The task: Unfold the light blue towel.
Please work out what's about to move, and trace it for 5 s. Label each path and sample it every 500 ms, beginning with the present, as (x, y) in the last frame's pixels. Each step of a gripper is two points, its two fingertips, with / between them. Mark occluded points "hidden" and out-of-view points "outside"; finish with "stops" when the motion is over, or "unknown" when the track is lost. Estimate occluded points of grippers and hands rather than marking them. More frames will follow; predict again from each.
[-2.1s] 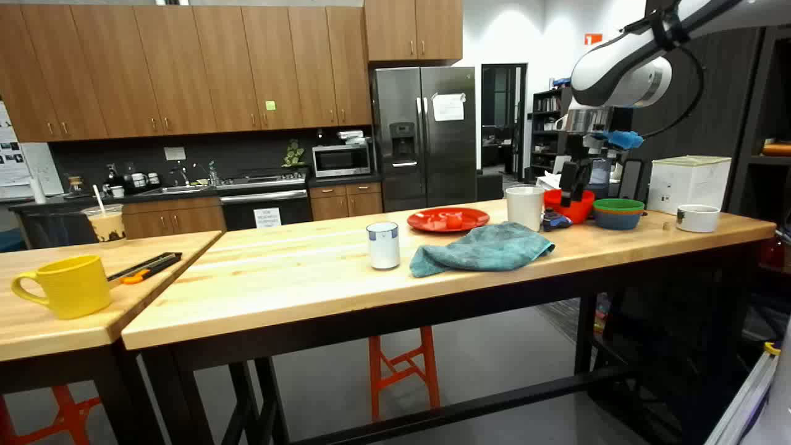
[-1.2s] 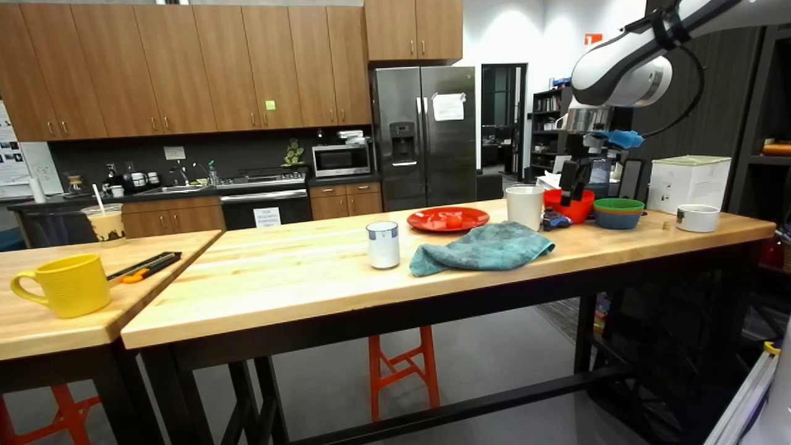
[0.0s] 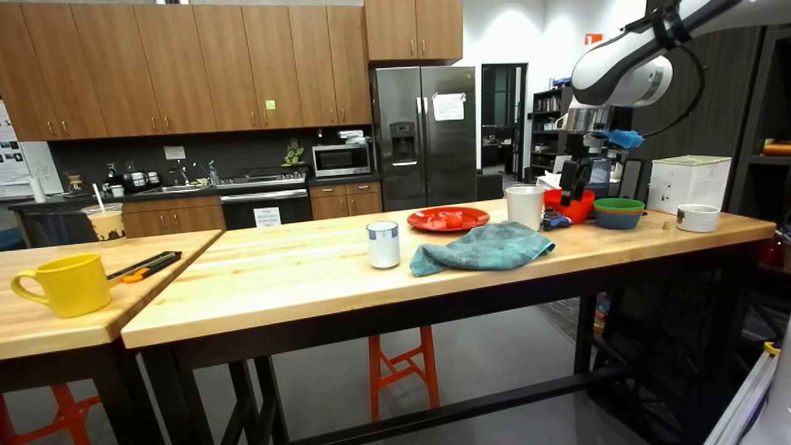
light blue towel: (486, 250) (486, 250) (486, 250) (486, 250) (486, 250) (486, 250) (487, 250) (495, 244) (503, 238) (518, 226) (536, 212)
gripper: (576, 202)/(565, 207) (576, 202)/(565, 207) (576, 202)/(565, 207) (575, 206)/(564, 212) (565, 217)/(556, 222) (540, 230)/(533, 234) (529, 243)/(525, 246) (527, 246)/(524, 249) (532, 232)/(532, 233) (566, 196)/(565, 197) (599, 155)/(598, 156)

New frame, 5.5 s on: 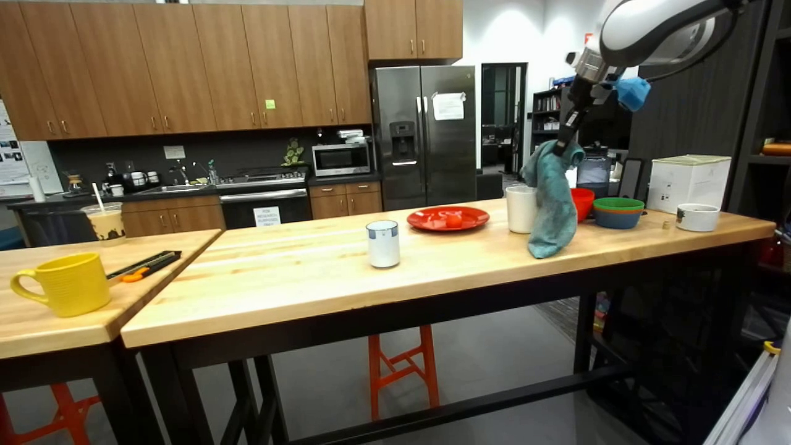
light blue towel: (552, 199) (512, 212) (500, 216) (512, 201) (507, 216) (491, 239) (471, 246) (457, 250) (454, 249) (468, 242) (473, 242)
gripper: (558, 155)/(557, 156) (494, 182)/(494, 183) (487, 188)/(486, 189) (515, 162)/(515, 162) (518, 182)/(517, 183) (474, 235)/(474, 236) (437, 257)/(437, 258) (418, 265)/(418, 266) (410, 265)/(410, 268) (435, 244)/(433, 250) (470, 209)/(466, 215)

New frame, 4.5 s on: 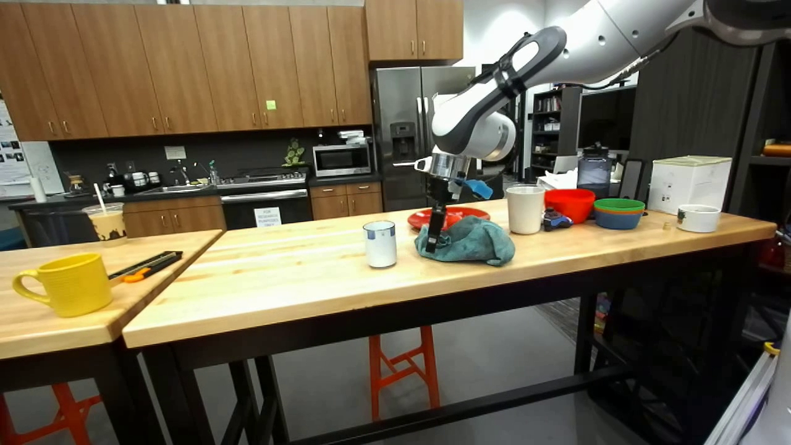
gripper: (432, 246)/(430, 252) (469, 210)/(465, 217) (473, 196)/(470, 202) (474, 195)/(470, 201) (476, 205)/(473, 211) (488, 200)/(484, 207) (501, 205)/(499, 210) (496, 211)/(497, 219) (497, 211)/(502, 223) (487, 217)/(496, 231) (481, 224)/(491, 236)

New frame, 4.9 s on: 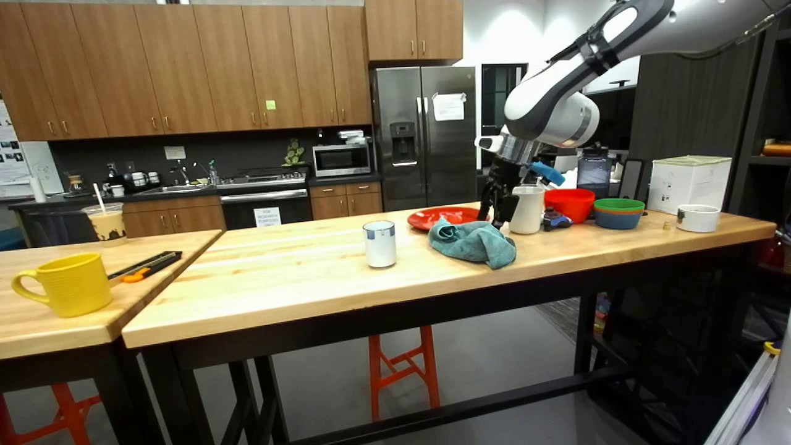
light blue towel: (473, 242) (473, 242) (476, 236) (489, 218) (482, 212) (484, 213) (484, 220) (484, 228) stops
gripper: (481, 221)/(492, 235) (482, 227)/(487, 233) (484, 216)/(484, 216) (489, 182)/(489, 183) (508, 152)/(508, 152) (507, 142)/(507, 142) (510, 163)/(509, 164) (510, 183)/(508, 187) (509, 177)/(502, 190) (500, 160)/(490, 172) (506, 141)/(495, 153)

